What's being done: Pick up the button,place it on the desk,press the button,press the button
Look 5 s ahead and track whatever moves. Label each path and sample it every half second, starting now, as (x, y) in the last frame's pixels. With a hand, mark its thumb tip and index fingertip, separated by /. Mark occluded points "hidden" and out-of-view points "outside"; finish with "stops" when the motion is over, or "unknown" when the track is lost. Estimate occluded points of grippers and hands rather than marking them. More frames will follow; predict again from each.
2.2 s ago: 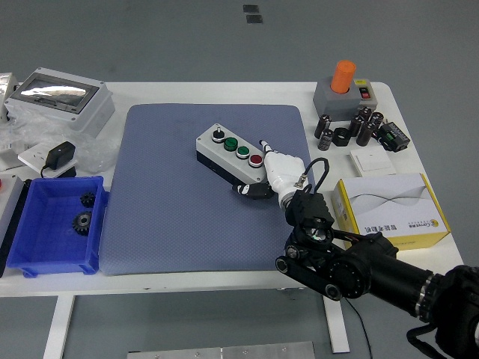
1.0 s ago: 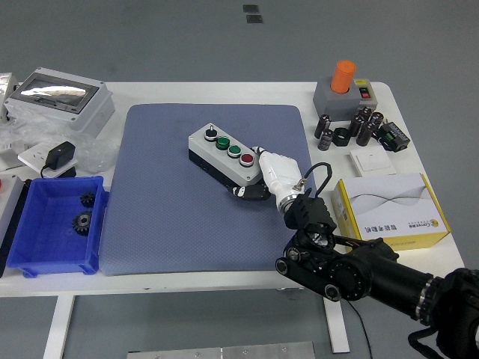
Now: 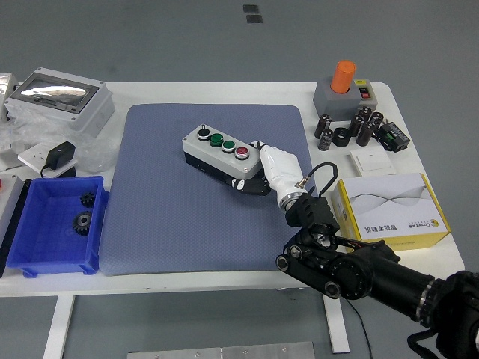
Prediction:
grey push-button control box: (222, 155) (221, 152) (221, 151) (221, 150) (223, 148) (220, 147) (218, 147) (212, 148) (193, 160) (179, 183) (182, 200)
white and black robot hand: (228, 182)/(249, 144) (226, 176)/(248, 139) (225, 173)/(247, 137) (224, 171)/(247, 136) (227, 163)/(250, 134) (225, 157)/(248, 131) (224, 155)/(246, 130) (220, 155)/(242, 131) (206, 167)/(224, 138) (194, 190)/(207, 153) (195, 207)/(206, 169)

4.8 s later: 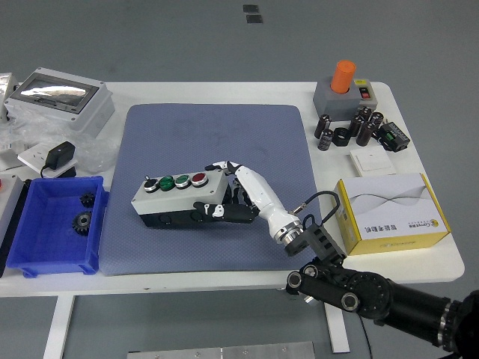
grey push-button control box: (181, 200) (183, 201) (182, 209) (182, 213) (183, 211) (183, 213) stops
white and black robot hand: (194, 205)/(205, 168) (198, 210)/(207, 171) (199, 219)/(207, 180) (200, 223)/(207, 186) (202, 224)/(208, 186) (205, 228)/(208, 186) (211, 227)/(207, 170) (216, 223)/(210, 171) (227, 221)/(222, 169) (222, 223)/(209, 173) (225, 228)/(209, 179)

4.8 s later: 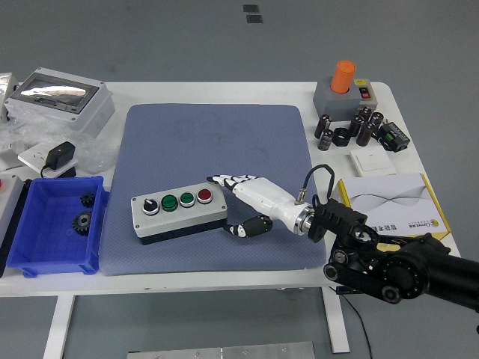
white and black robot hand: (224, 227)/(207, 179) (227, 229)/(210, 179) (211, 215)/(194, 165) (204, 217)/(186, 168) (202, 219)/(193, 175) (201, 219)/(199, 180) (204, 208)/(203, 168) (245, 178)/(250, 135) (242, 189)/(237, 165) (226, 207)/(214, 196) (223, 213)/(212, 200)

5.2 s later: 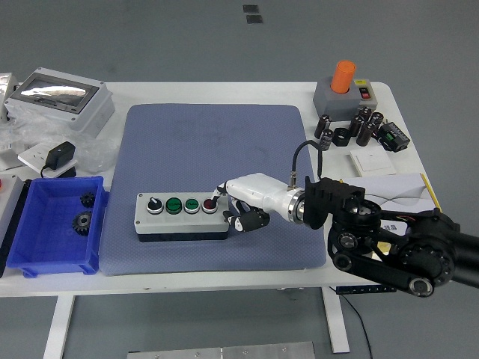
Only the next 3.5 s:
white and black robot hand: (224, 214)/(213, 200) (234, 171)/(220, 159) (288, 127)/(290, 98) (415, 93)/(381, 55) (452, 64)/(423, 55) (451, 78)/(424, 68) (442, 100)/(416, 73) (408, 86)/(384, 55)

